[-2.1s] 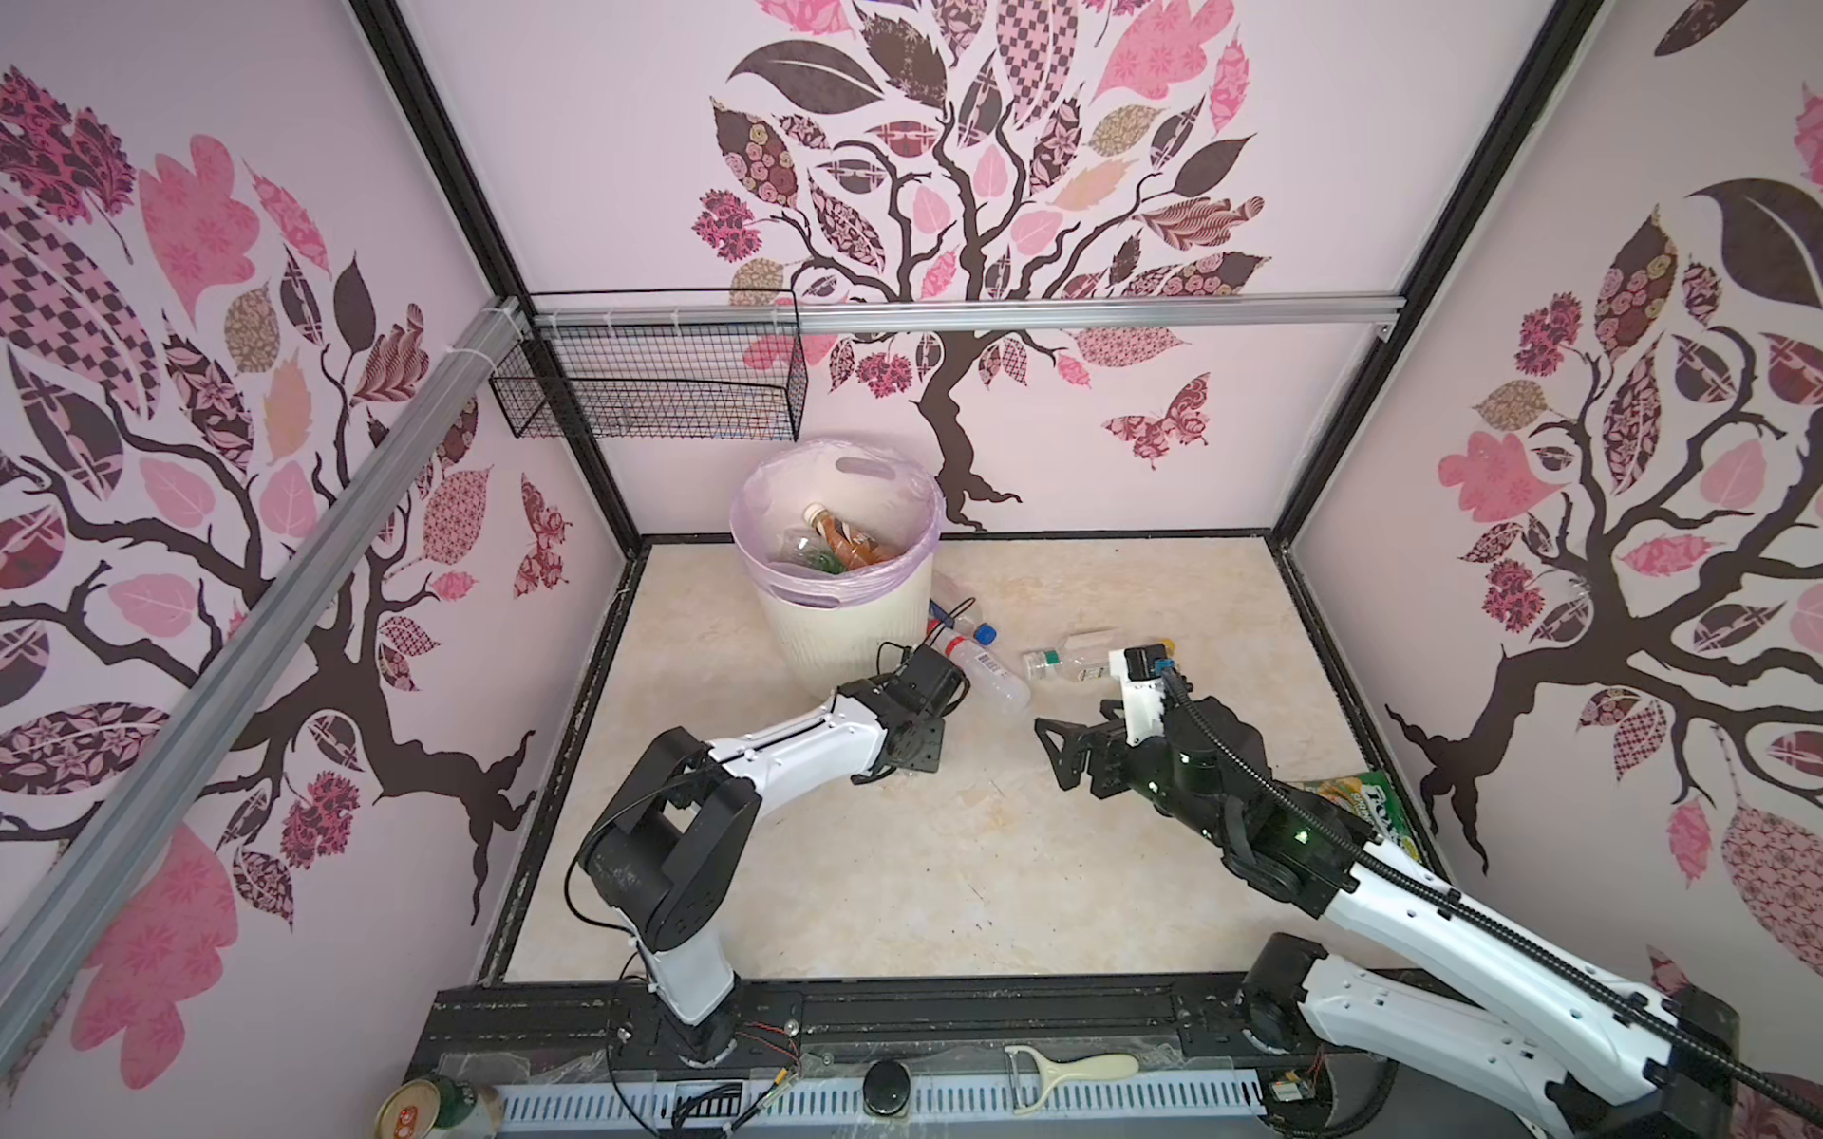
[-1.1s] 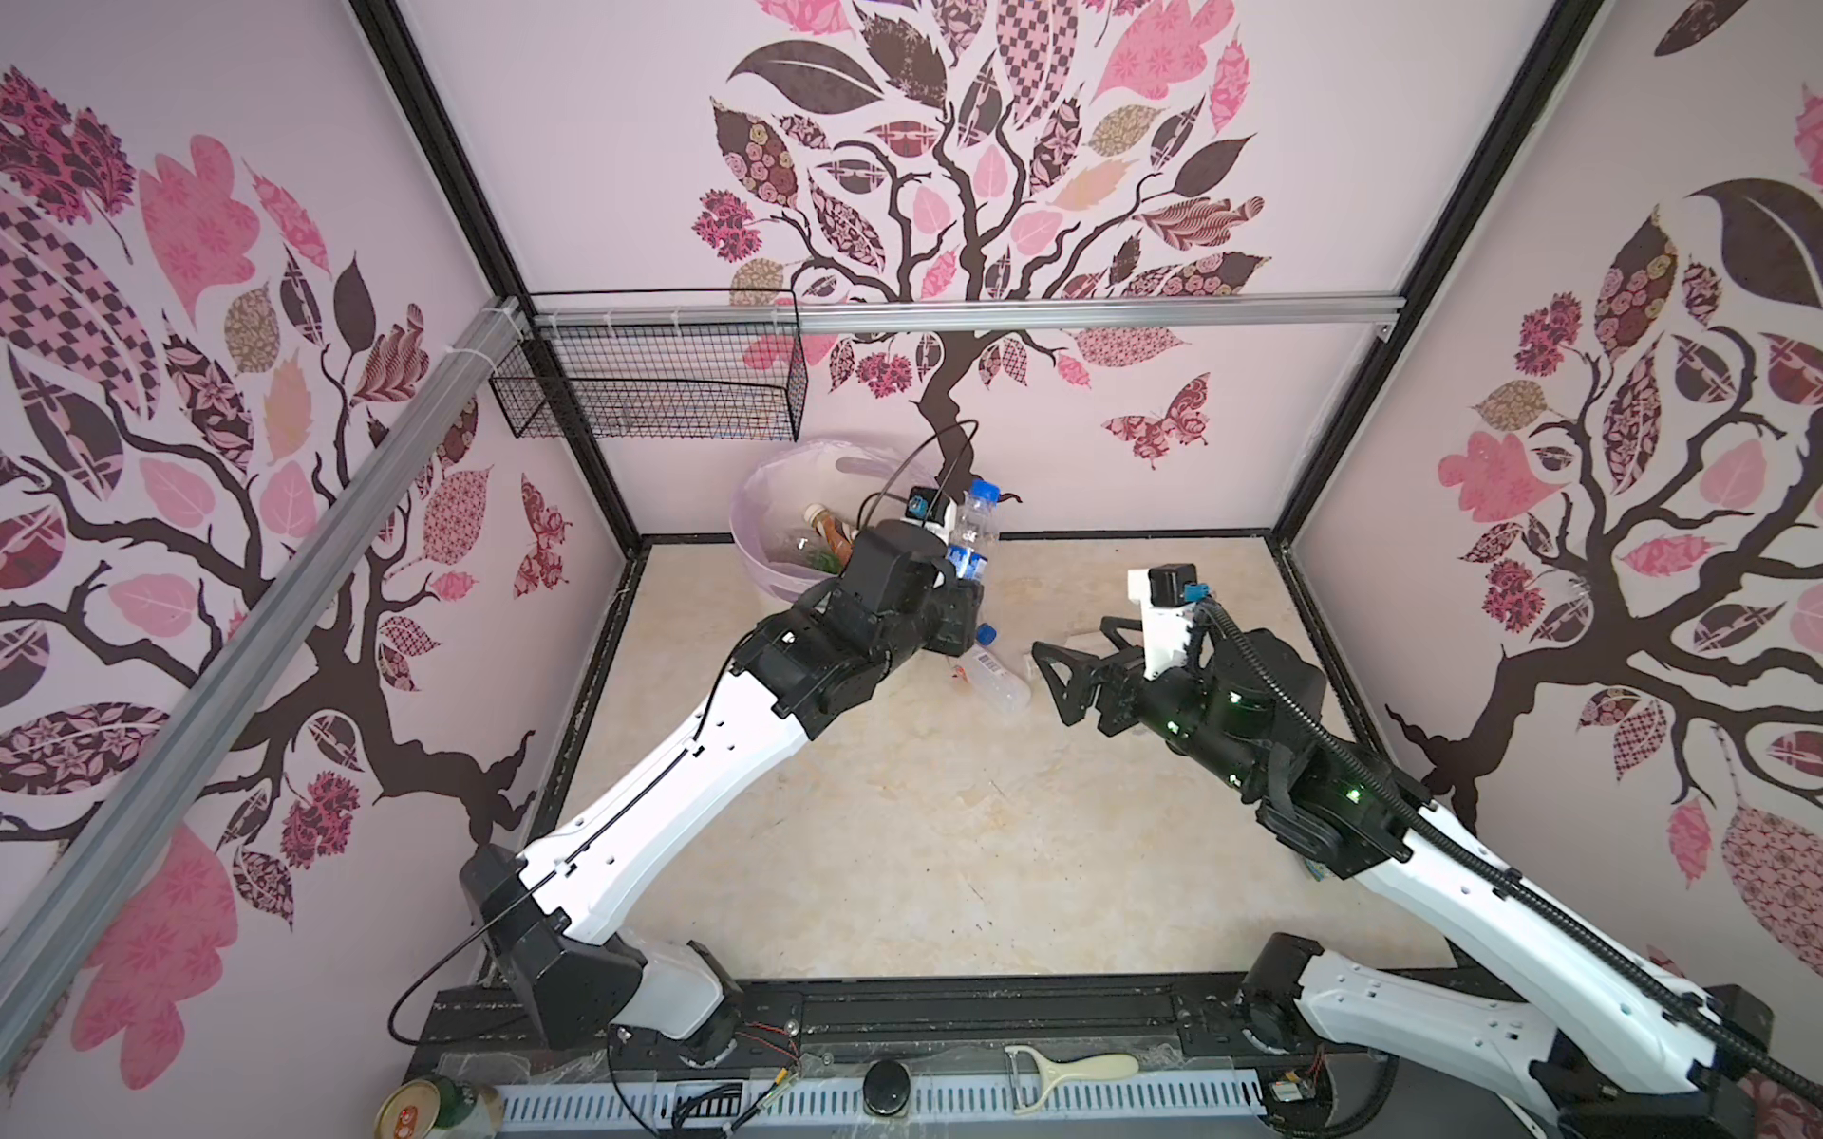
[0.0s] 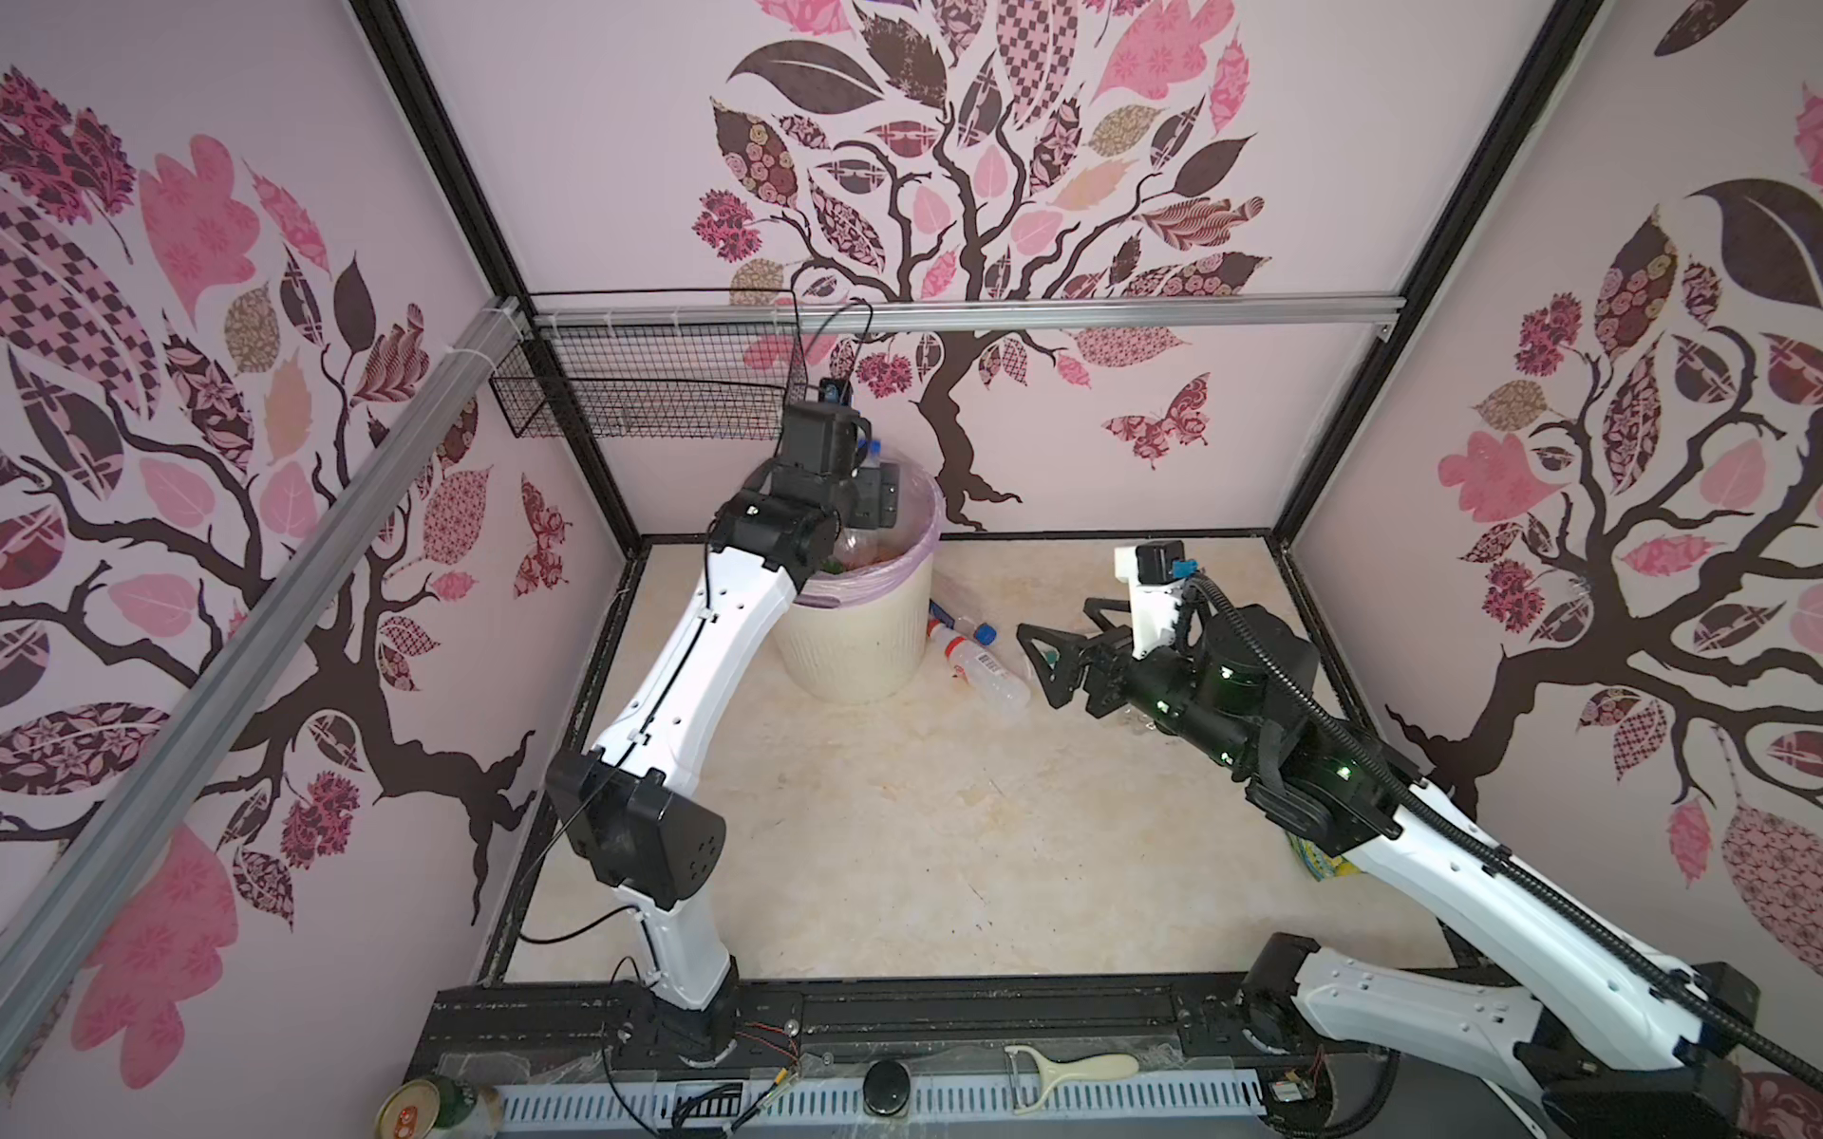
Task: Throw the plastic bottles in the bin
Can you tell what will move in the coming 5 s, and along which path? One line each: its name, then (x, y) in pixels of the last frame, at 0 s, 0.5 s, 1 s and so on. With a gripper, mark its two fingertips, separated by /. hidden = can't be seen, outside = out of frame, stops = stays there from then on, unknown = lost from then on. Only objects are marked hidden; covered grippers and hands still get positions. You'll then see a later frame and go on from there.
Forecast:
water bottle with blue label and blue cap: (866, 490) hidden (860, 550) (860, 550) (860, 550) (860, 550) (860, 550) (860, 550) hidden hidden hidden
clear bottle with red label and yellow cap: (1148, 689) (1148, 689) (1148, 689) (1148, 689) (1148, 689) (1148, 689) (1148, 698) (1117, 675) (1054, 661) (1031, 657) (1009, 661)
robot's left gripper: (805, 469)/(878, 475) (818, 438)/(913, 452) (932, 533)/(1019, 561) (976, 642)/(1053, 670) (973, 674)/(1047, 700) (968, 694)/(1041, 719) (947, 688)/(1021, 705) (949, 637)/(1021, 639) (954, 623)/(1017, 612) (981, 615)/(1031, 601) (990, 610)/(1019, 601)
robot's right gripper: (1019, 629)/(1084, 604) (1014, 645)/(1079, 622) (1110, 611)/(1180, 622) (1137, 657)/(1197, 692) (1126, 678)/(1183, 711) (1120, 696)/(1161, 722) (1120, 718)/(1154, 740) (1091, 708)/(1125, 723) (1041, 709)/(1070, 708) (1022, 717)/(1049, 708) (1000, 719)/(1028, 707)

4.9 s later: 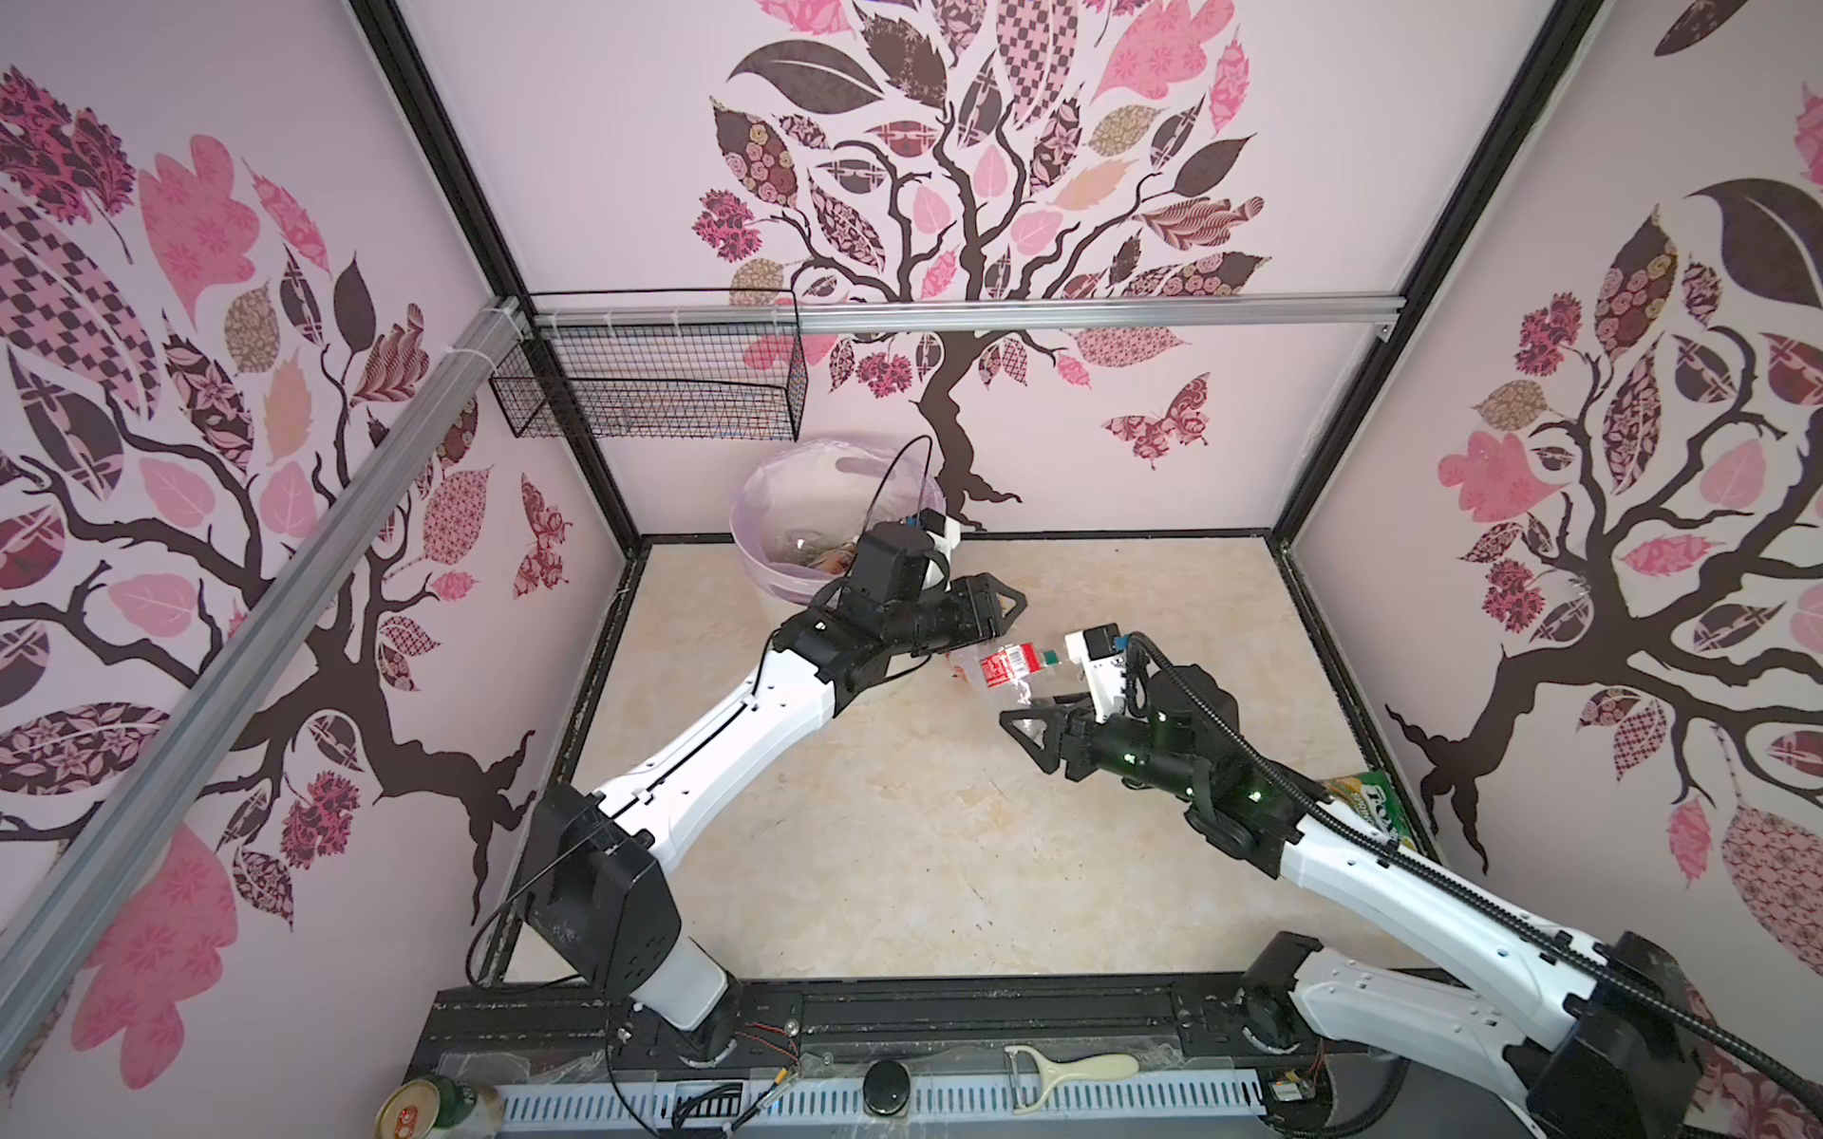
clear bottle with red label and yellow cap: (1008, 661) (1011, 661) (988, 609) hidden (812, 515) (823, 532) hidden (826, 521) stops
robot's left gripper: (988, 612)/(1023, 601) (997, 609)/(1015, 603) (978, 538)/(1000, 536) (871, 365)/(902, 369) (716, 298)/(753, 295) (805, 385)/(896, 384) (890, 496)/(969, 494) (920, 605)/(995, 610) (886, 660)/(959, 658) (864, 691)/(933, 681) (854, 714)/(920, 698)
robot's right gripper: (1000, 719)/(1028, 707) (1001, 718)/(1033, 706) (1002, 689)/(1056, 671) (1010, 657)/(1067, 639) (1007, 667)/(1064, 650) (1006, 668)/(1062, 653) (1035, 669)/(1098, 661) (1051, 690)/(1115, 692) (1026, 684)/(1089, 686) (982, 677)/(1043, 675) (965, 698)/(1021, 688)

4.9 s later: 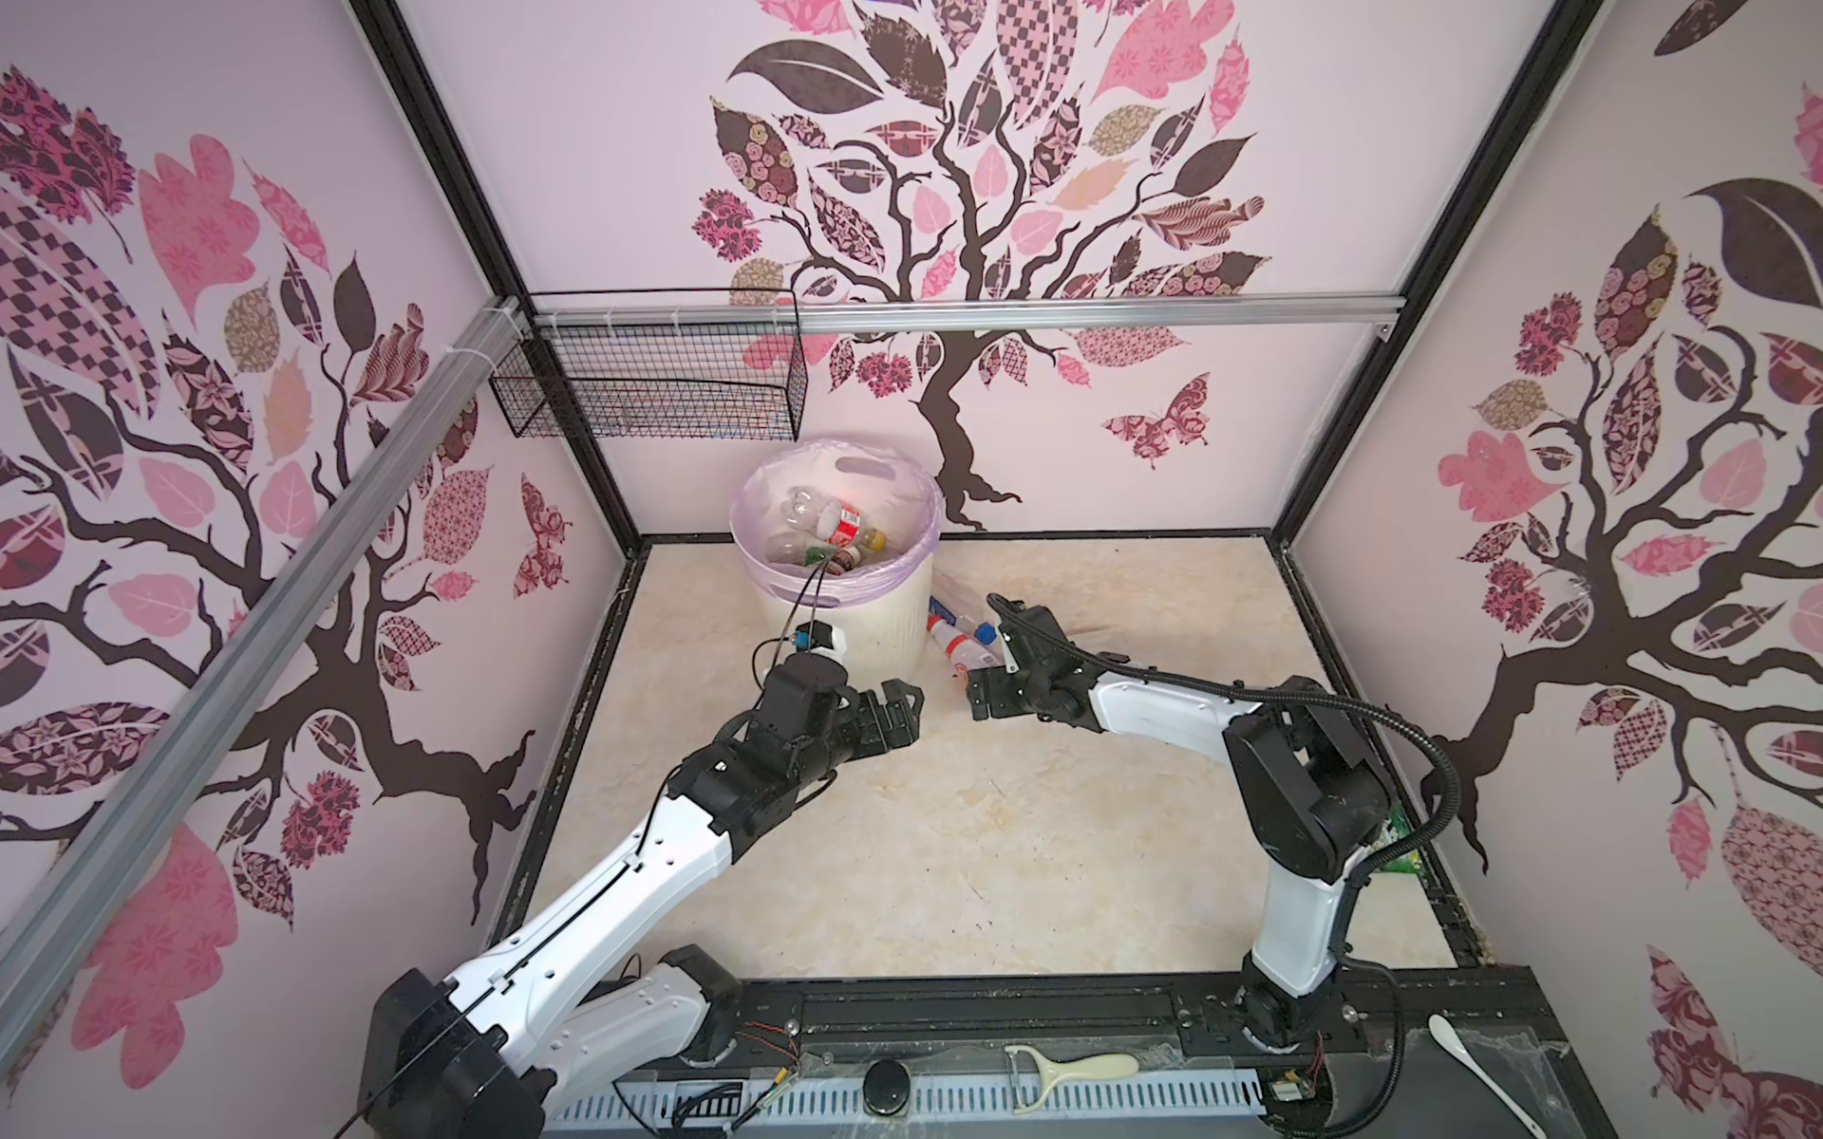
whitish bottle with red cap: (971, 663) (968, 669) (971, 672) (982, 677) (996, 668) (1012, 640) (1015, 639) (1017, 629) (943, 558) (836, 378) (853, 462)
robot's left gripper: (855, 712)/(922, 696) (855, 718)/(920, 701) (857, 721)/(921, 704) (858, 724)/(921, 704) (882, 730)/(941, 707) (948, 658)/(1008, 634) (976, 608)/(1035, 585) (998, 590)/(1028, 580) (922, 501)/(956, 494) (793, 296)/(846, 302) (788, 341)/(855, 347)
robot's right gripper: (966, 693)/(1023, 685) (966, 710)/(1016, 700) (974, 711)/(1011, 703) (982, 726)/(1013, 719) (1009, 736)/(1039, 731) (1023, 717)/(1052, 714) (1022, 711)/(1048, 707) (1016, 705)/(1054, 698) (1015, 654)/(1074, 640) (1002, 617)/(1062, 602) (990, 633)/(1049, 619)

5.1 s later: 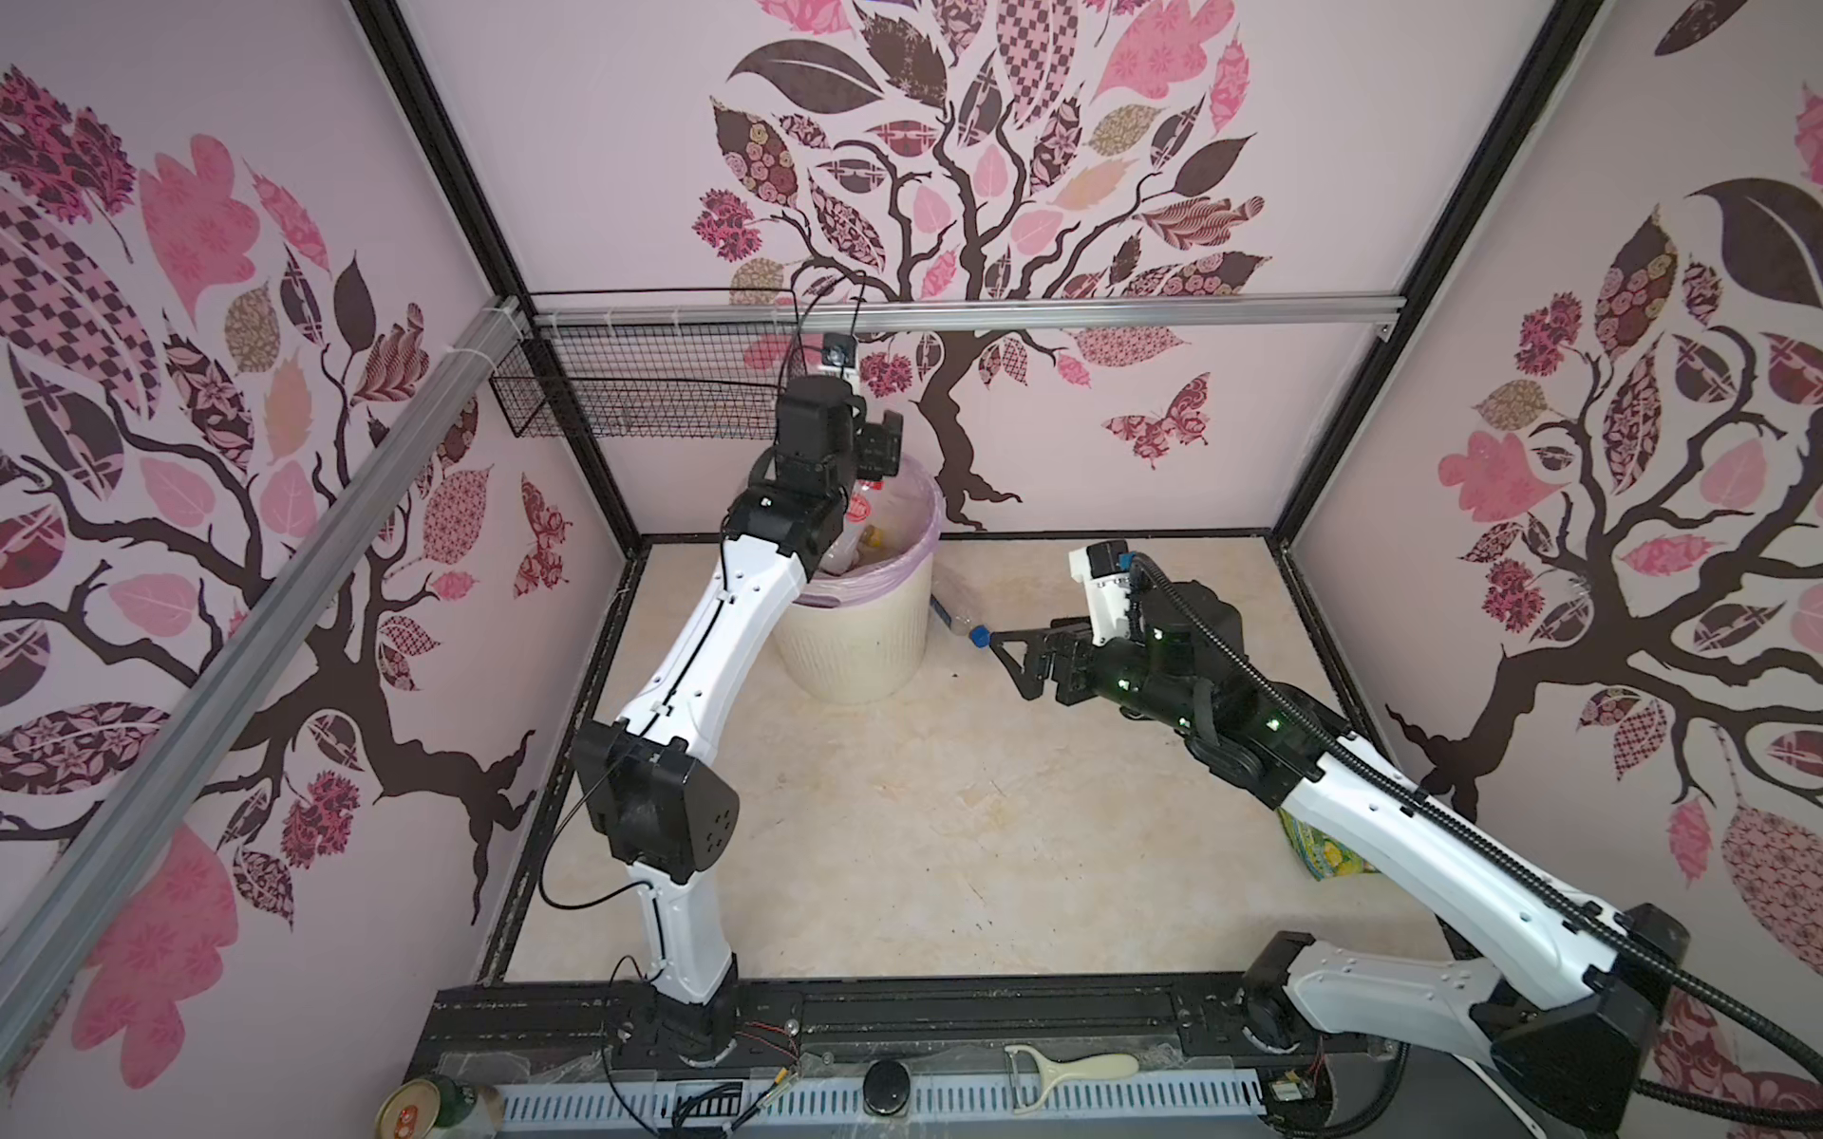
whitish bottle with red cap: (863, 493) (892, 513) stops
clear bottle with green label: hidden hidden (1074, 658) (1074, 658) (1074, 658) (1082, 700) (1066, 705) (1050, 709) (1030, 710) (1011, 711) (1010, 713)
robot's left gripper: (808, 401)/(883, 410) (774, 353)/(877, 357) (838, 486)/(918, 483) (921, 630)/(991, 633) (926, 680)/(995, 682) (927, 685)/(995, 682) (926, 700)/(992, 695) (924, 708)/(990, 703) (922, 707)/(988, 701) (904, 708)/(973, 703) (890, 703)/(959, 696)
robot's right gripper: (989, 640)/(1048, 627) (991, 646)/(1050, 635) (1035, 618)/(1100, 623) (1090, 619)/(1151, 643) (1084, 599)/(1143, 615) (1078, 659)/(1136, 676) (1060, 666)/(1118, 681) (1056, 704)/(1115, 720) (1026, 728)/(1085, 740) (997, 762)/(1057, 764) (1003, 726)/(1067, 718)

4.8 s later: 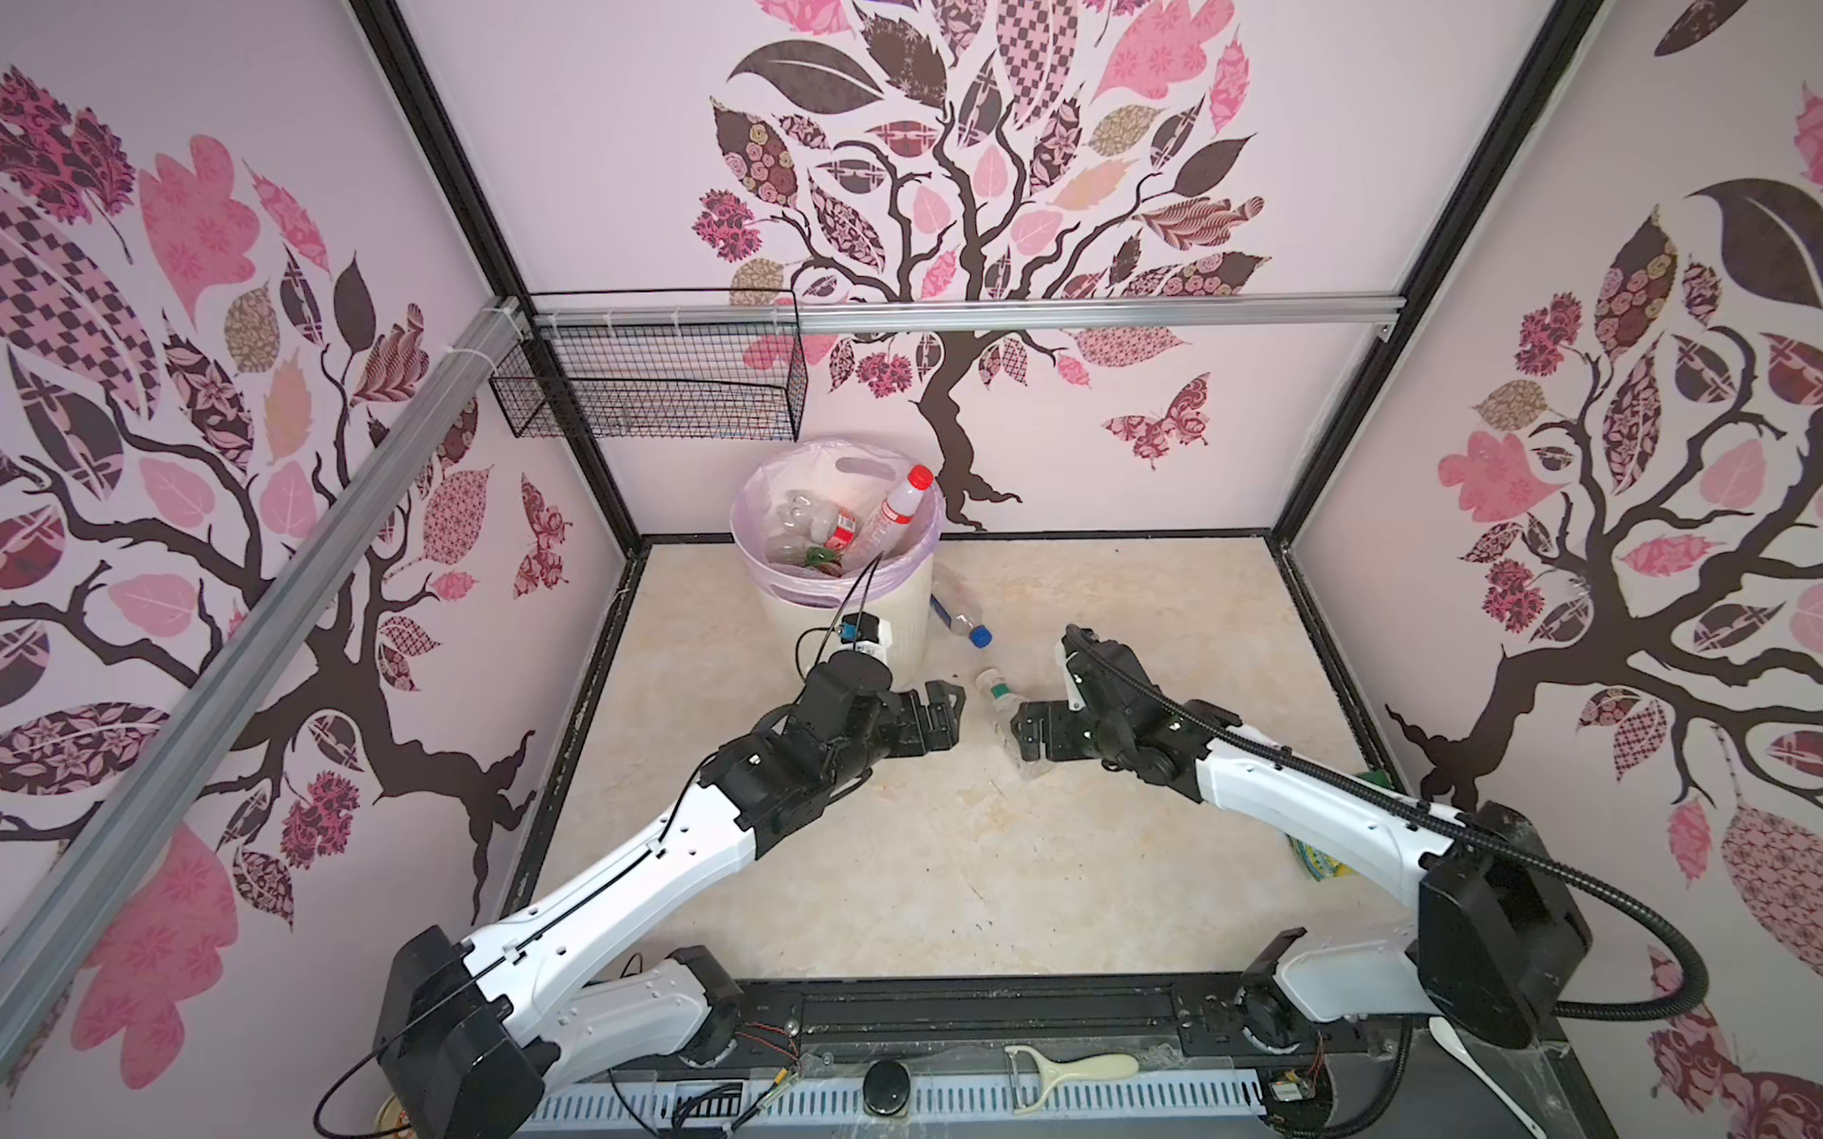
clear bottle with green label: (1011, 718) (1008, 706) (1005, 686) (1003, 666) (1000, 646) (987, 642) (982, 635) (931, 567) (867, 495) (853, 510) (840, 526)
robot's left gripper: (893, 701)/(963, 695) (869, 708)/(936, 695) (871, 719)/(937, 703) (896, 688)/(959, 668) (938, 610)/(998, 591) (955, 601)/(999, 587) (964, 589)/(993, 580) (942, 545)/(971, 539) (764, 345)/(803, 338) (765, 380)/(824, 370) (736, 410)/(818, 390)
robot's right gripper: (1012, 726)/(1077, 722) (1002, 741)/(1059, 731) (1011, 742)/(1048, 734) (1006, 706)/(1040, 700) (996, 673)/(1027, 670) (983, 675)/(1013, 672) (983, 669)/(1012, 665) (978, 659)/(1030, 649) (991, 660)/(1044, 649) stops

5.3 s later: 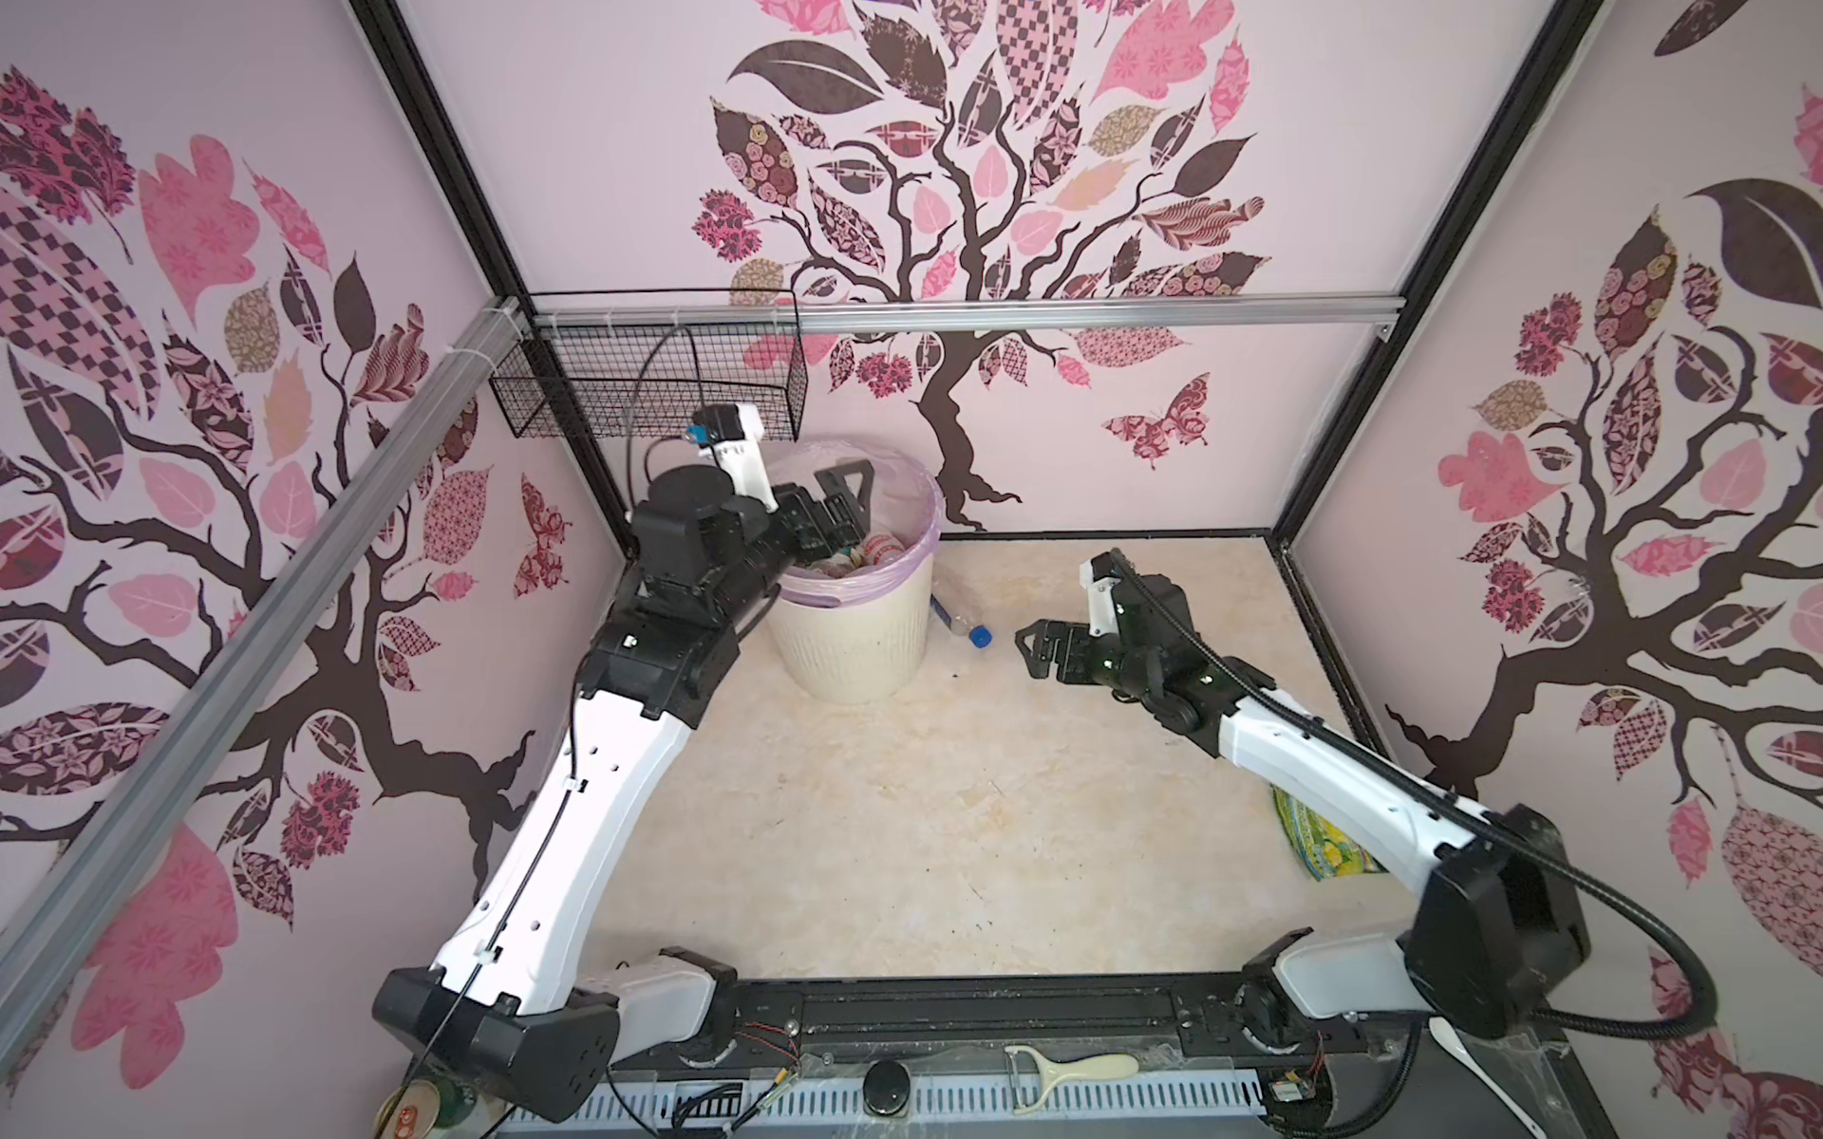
clear bottle with blue cap: (954, 609) (954, 609) (954, 609) (954, 609) (962, 618) (974, 632) (1006, 626) (992, 629) stops
robot's left gripper: (796, 487)/(868, 468) (831, 640)/(892, 619) (821, 692)/(880, 671) (802, 697)/(860, 671) (802, 703)/(860, 677) (802, 714)/(860, 687) (850, 722)/(907, 696) (907, 638)/(969, 617) (944, 613)/(1007, 595) (952, 603)/(1004, 587) (972, 591)/(1004, 582)
robot's right gripper: (1014, 638)/(1074, 641) (970, 621)/(1025, 619) (955, 626)/(999, 619) (959, 638)/(991, 633) (967, 642)/(984, 639) (986, 668)/(1004, 666) (1019, 677)/(1038, 676) (1010, 683)/(1029, 679) (1009, 682)/(1026, 678) stops

